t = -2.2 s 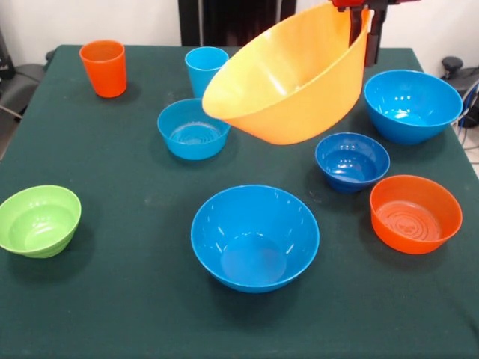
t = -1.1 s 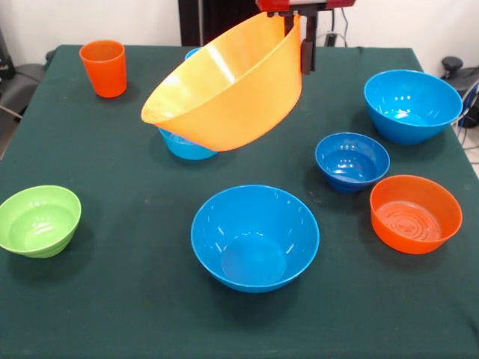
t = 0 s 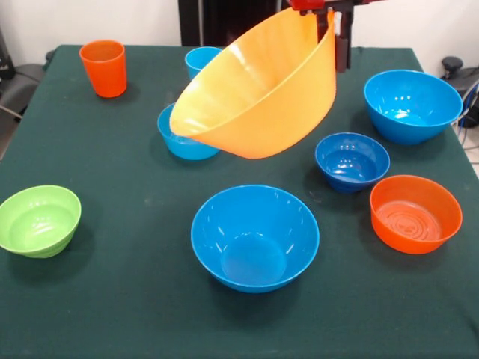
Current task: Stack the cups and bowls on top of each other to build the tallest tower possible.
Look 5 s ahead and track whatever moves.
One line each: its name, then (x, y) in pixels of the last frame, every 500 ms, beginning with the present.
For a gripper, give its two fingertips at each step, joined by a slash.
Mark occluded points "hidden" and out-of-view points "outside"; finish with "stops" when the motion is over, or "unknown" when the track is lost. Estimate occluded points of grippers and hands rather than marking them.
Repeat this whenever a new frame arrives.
large orange bowl: (256, 85) (263, 83) (258, 111) (251, 162) (242, 187) (239, 200) (250, 203) (260, 203) stops
large blue bowl: (254, 239) (254, 239) (254, 239) (254, 239) (251, 233) (247, 226) (254, 228) (258, 229) stops
gripper: (341, 68)/(341, 68) (355, 60)/(355, 60) (346, 95)/(346, 95) (331, 144)/(331, 144) (317, 171)/(317, 171) (311, 188)/(311, 188) (335, 189)/(302, 196) (349, 190)/(317, 197) (363, 187)/(331, 195) (368, 124)/(333, 131) (369, 44)/(329, 47)

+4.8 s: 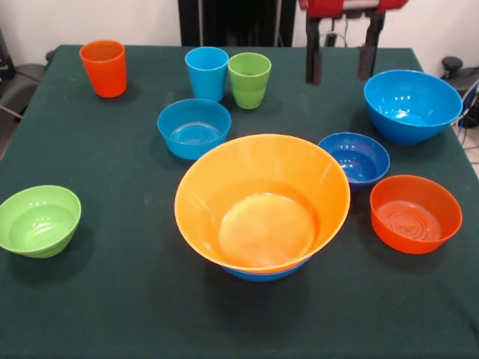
gripper: (365, 79)/(327, 83) (384, 9)/(341, 12) (382, 16)/(342, 20) (384, 35)/(349, 41) (372, 51)/(340, 57) (365, 72)/(336, 79) (381, 94)/(354, 102) (399, 100)/(374, 109) (406, 102)/(381, 111) (402, 108)/(378, 117) (396, 116)/(373, 124)

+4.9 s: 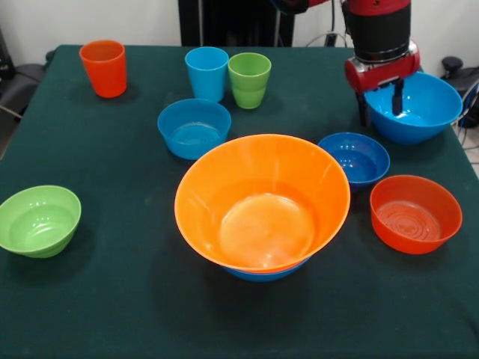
large blue bowl: (412, 106) (412, 104) (402, 105) (412, 112) (412, 112) (416, 112) (413, 81) (408, 42) (401, 8) (385, 0) (341, 3)
gripper: (398, 114)/(374, 123) (387, 126)/(363, 134) (383, 142)/(360, 149) (382, 145)/(368, 149) (382, 145)/(368, 149) (382, 144)/(370, 147) (383, 106)/(383, 106) (376, 54)/(376, 54) (357, 4)/(357, 4) outside outside

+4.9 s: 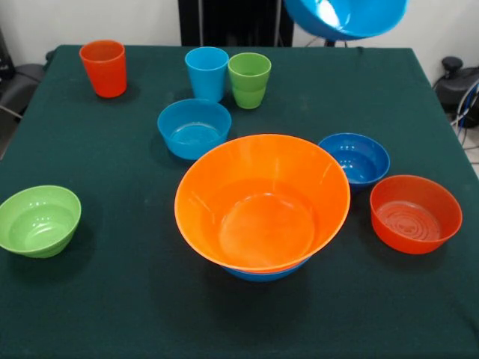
large blue bowl: (345, 0) (308, 34) (301, 66) (351, 68) (386, 53) (379, 56) (357, 69) (325, 87) (305, 99) (303, 103) (305, 118)
gripper: outside (252, 44)/(252, 44) (255, 87)/(255, 87) (314, 95)/(314, 95) (356, 83)/(356, 83) (358, 82)/(358, 82) (337, 104)/(337, 104) (306, 120)/(306, 120) (286, 132)/(286, 132) (282, 135)/(282, 135) (289, 156)/(289, 156)

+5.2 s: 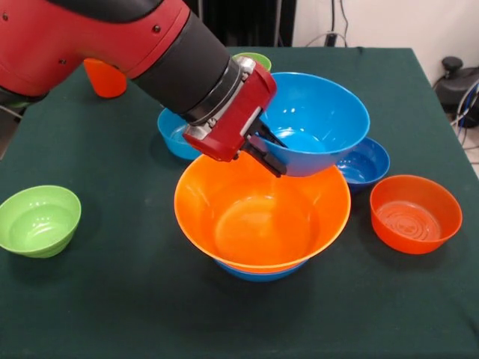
large blue bowl: (305, 123) (299, 128) (295, 131) (286, 141) (266, 147) (246, 156) (254, 208) stops
gripper: (290, 161)/(290, 161) (284, 165)/(284, 165) (285, 165)/(285, 165) (276, 178)/(276, 178) (250, 187)/(250, 187) (229, 194)/(228, 195) (237, 168)/(215, 203) (239, 164)/(217, 199) (243, 141)/(222, 176) (258, 56)/(233, 82) (315, 10)/(283, 25)

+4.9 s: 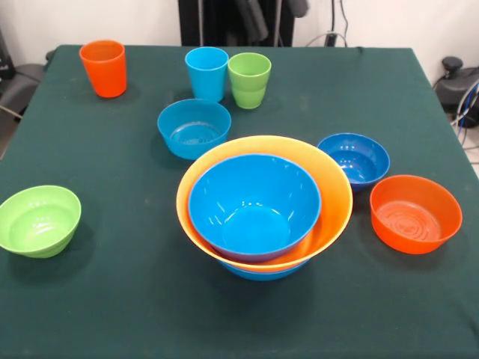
gripper: (300, 11)/(269, 29) (382, 1)/(348, 7) (388, 2)/(351, 5) (350, 25)/(314, 28) (351, 35)/(315, 38) (350, 35)/(315, 38) (347, 35)/(312, 38) (346, 35)/(310, 39) (279, 45)/(244, 47) (192, 90)/(157, 91) (195, 132)/(160, 140)

